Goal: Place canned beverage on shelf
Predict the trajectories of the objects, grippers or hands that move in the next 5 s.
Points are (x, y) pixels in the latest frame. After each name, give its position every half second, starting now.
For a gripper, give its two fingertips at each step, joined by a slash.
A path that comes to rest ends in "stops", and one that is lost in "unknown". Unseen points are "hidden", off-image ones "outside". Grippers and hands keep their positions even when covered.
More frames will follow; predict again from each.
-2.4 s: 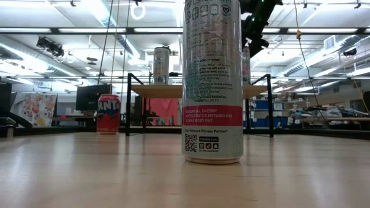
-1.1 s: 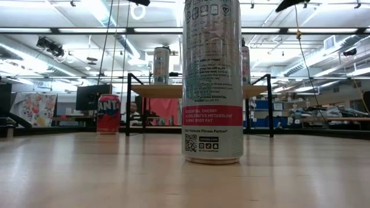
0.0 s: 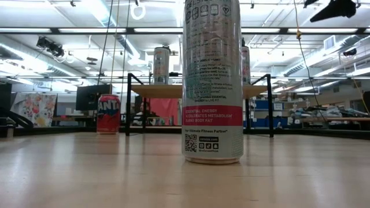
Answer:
robot's left gripper: outside outside outside outside outside outside outside outside (61, 10)/outside (31, 6)/outside (2, 6)/outside

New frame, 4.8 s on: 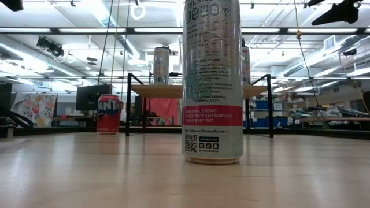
robot's left gripper: (16, 9)/outside outside outside outside outside (0, 16)/outside (6, 17)/outside (20, 22)/outside (28, 28)/outside (24, 26)/outside (22, 25)/outside

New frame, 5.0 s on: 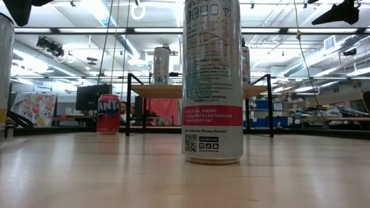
robot's left gripper: (22, 25)/outside (28, 4)/outside (46, 2)/outside (49, 6)/outside (43, 16)/outside (42, 20)/outside (52, 25)/outside (45, 30)/(12, 2) (25, 33)/outside (34, 38)/(3, 6) (56, 27)/outside

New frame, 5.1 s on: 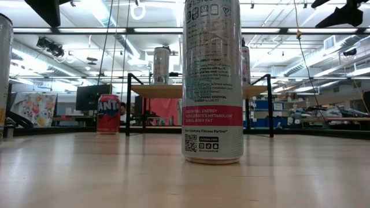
silver can with yellow band: (2, 80) (2, 80) (2, 80) (2, 79) (1, 79) (1, 79) (1, 79) (2, 80) (5, 81) (20, 74) (71, 50)
robot's left gripper: (57, 27)/outside (46, 41)/(7, 20) (31, 41)/outside (8, 41)/outside (1, 41)/outside outside outside outside (7, 61)/outside (29, 63)/(14, 49) (84, 40)/(91, 25)

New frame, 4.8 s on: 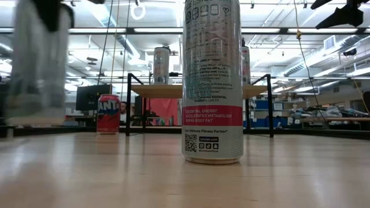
silver can with yellow band: (39, 62) (120, 32) (132, 37) (145, 44) (147, 49) (150, 55) (154, 61) (154, 54) (153, 55) (157, 60) (158, 60)
robot's left gripper: (59, 50)/(57, 33) (116, 28)/(131, 15) (125, 33)/(140, 23) (137, 39)/(151, 30) (141, 42)/(155, 36) (142, 47)/(155, 42) (148, 56)/(161, 51) (146, 48)/(159, 43) (146, 49)/(160, 44) (151, 54)/(164, 50) (151, 54)/(169, 47)
robot's right gripper: (310, 9)/(315, 29) (310, 10)/(315, 29) (310, 10)/(315, 29) (310, 10)/(315, 29) (309, 24)/(314, 41) (304, 22)/(309, 39) stops

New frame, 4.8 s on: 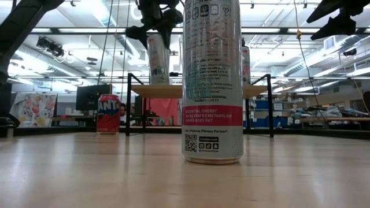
robot's left gripper: (150, 55)/(167, 49) (150, 55)/(169, 48) (150, 54)/(168, 46) (147, 43)/(165, 34) (142, 18)/(158, 5) outside outside outside outside (87, 5)/outside (90, 8)/outside
robot's right gripper: (305, 23)/(310, 40) (306, 22)/(310, 39) (306, 21)/(310, 39) (306, 21)/(310, 39) (301, 14)/(304, 32) (287, 9)/(288, 23) (263, 5)/(263, 12) (228, 2)/(228, 3) (200, 8)/(200, 8) (181, 20)/(181, 20) (158, 27)/(158, 27)

